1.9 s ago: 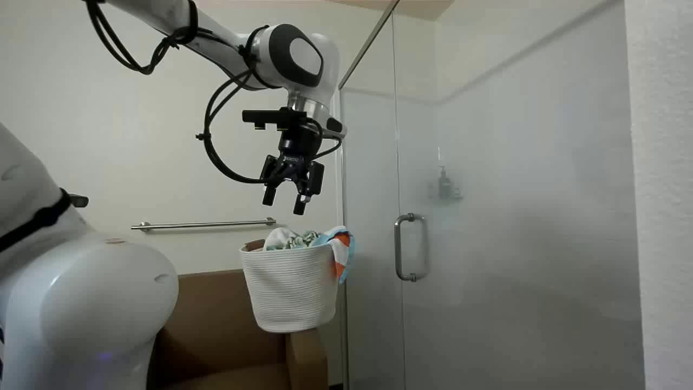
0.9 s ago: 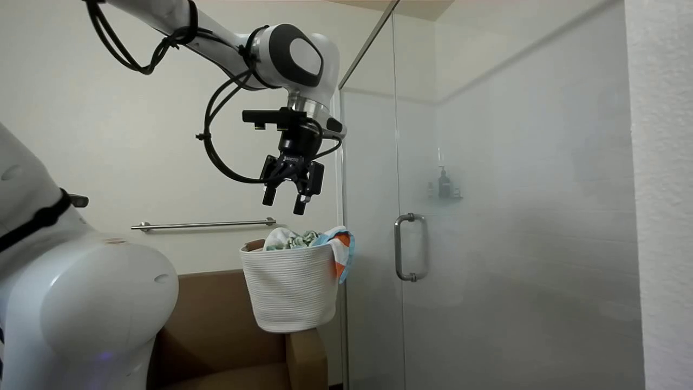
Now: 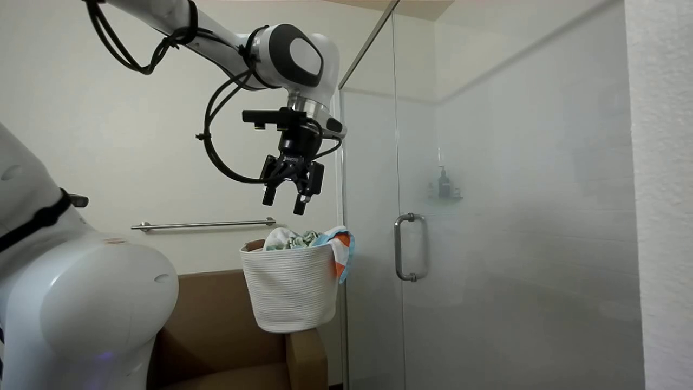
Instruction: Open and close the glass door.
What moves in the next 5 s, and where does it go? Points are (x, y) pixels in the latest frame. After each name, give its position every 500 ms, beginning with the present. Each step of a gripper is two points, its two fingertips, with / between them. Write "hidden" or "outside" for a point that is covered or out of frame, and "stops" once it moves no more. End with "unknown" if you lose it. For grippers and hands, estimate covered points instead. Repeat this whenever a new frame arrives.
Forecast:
gripper: (297, 215)/(269, 207) (297, 215)/(269, 207) (297, 215)/(269, 207) (297, 215)/(269, 207) (297, 215)/(269, 207) (297, 215)/(269, 207) (297, 215)/(269, 207) (313, 219)/(285, 213) (360, 229)/(333, 226) (383, 225)/(356, 225) (386, 221)/(358, 223)

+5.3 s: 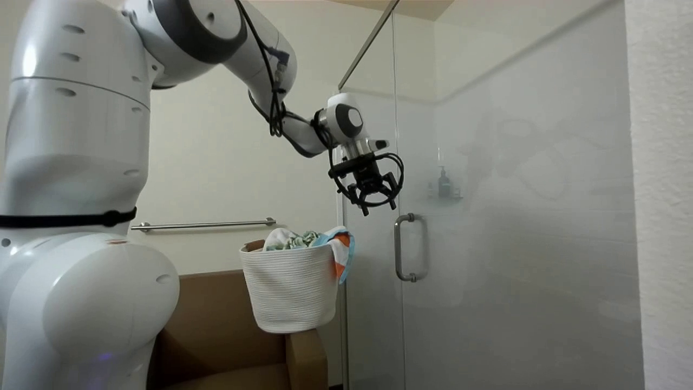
gripper: (394, 209)/(369, 215) (421, 190)/(396, 200) (418, 169)/(390, 178) (418, 171)/(390, 180) (413, 194)/(385, 199) (411, 223)/(383, 222) (415, 231)/(388, 228) (414, 230)/(388, 227) (404, 237)/(380, 231) (404, 246)/(380, 239) (405, 245)/(381, 239)

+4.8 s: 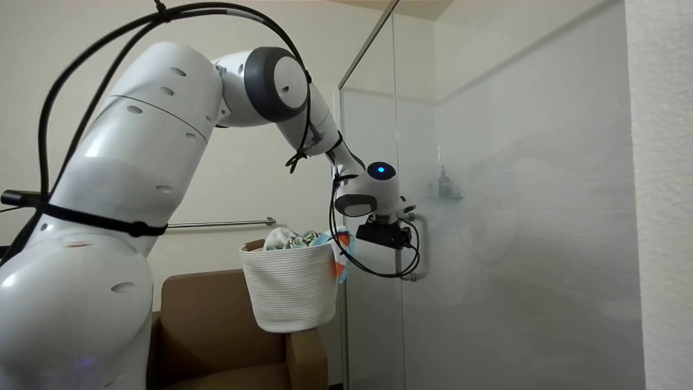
glass shower door: (515, 195) (515, 195) (515, 195) (513, 195) (512, 195) (506, 195) (497, 195) (488, 195) (480, 195) (473, 195) (470, 195)
gripper: (401, 247)/(377, 240) (404, 244)/(380, 238) (397, 243)/(374, 235) (394, 242)/(372, 232) (392, 242)/(370, 233) (379, 245)/(357, 235) (359, 249)/(336, 238) (341, 251)/(317, 239) (323, 254)/(298, 240) (314, 255)/(289, 240) (309, 257)/(283, 242)

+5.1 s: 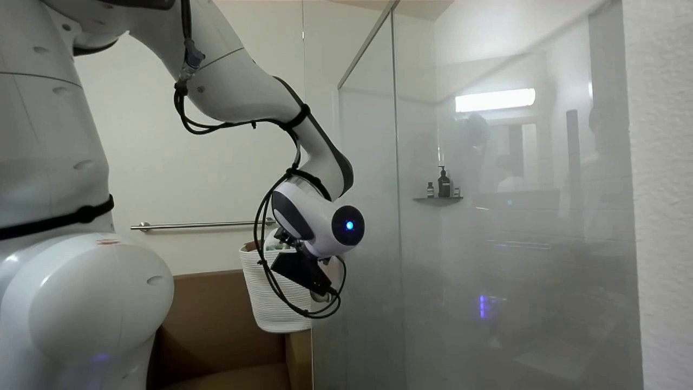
gripper: (308, 257)/(282, 242) (308, 257)/(282, 242) (314, 263)/(287, 247) (326, 272)/(298, 255) (344, 268)/(312, 255) (342, 254)/(310, 247) (333, 226)/(303, 227) (320, 190)/(291, 199) (316, 174)/(287, 181) (311, 130)/(281, 136) (310, 127)/(280, 133)

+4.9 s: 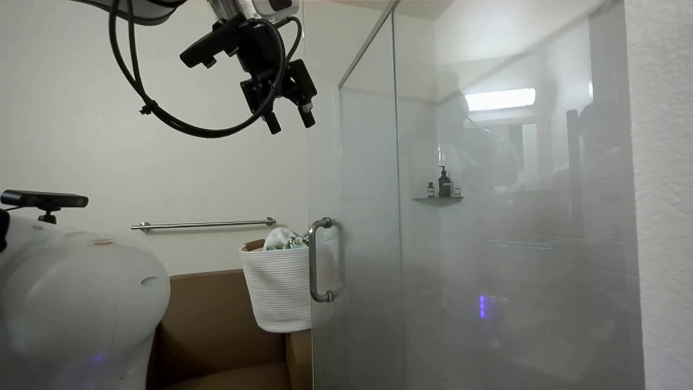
gripper: (310, 127)/(280, 133) (310, 127)/(280, 133) (310, 127)/(280, 133) (316, 129)/(286, 135) (335, 134)/(305, 138) (343, 129)/(312, 131) (345, 127)/(313, 129) (354, 138)/(323, 140) (362, 151)/(331, 154) (370, 149)/(340, 155) (378, 147)/(347, 152)

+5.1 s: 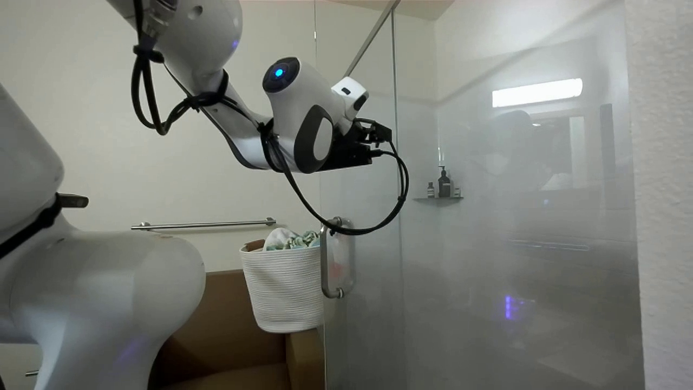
glass shower door: (476, 195) (486, 195) (496, 195) (507, 195) (515, 195) stops
gripper: (381, 147)/(351, 152) (393, 147)/(363, 150) (412, 148)/(381, 149) (425, 148)/(394, 150) (406, 157)/(377, 157) (371, 172)/(344, 171) (369, 178)/(344, 182) (348, 169)/(323, 171) (346, 194)/(320, 192) (337, 224)/(310, 221) (337, 207)/(309, 208)

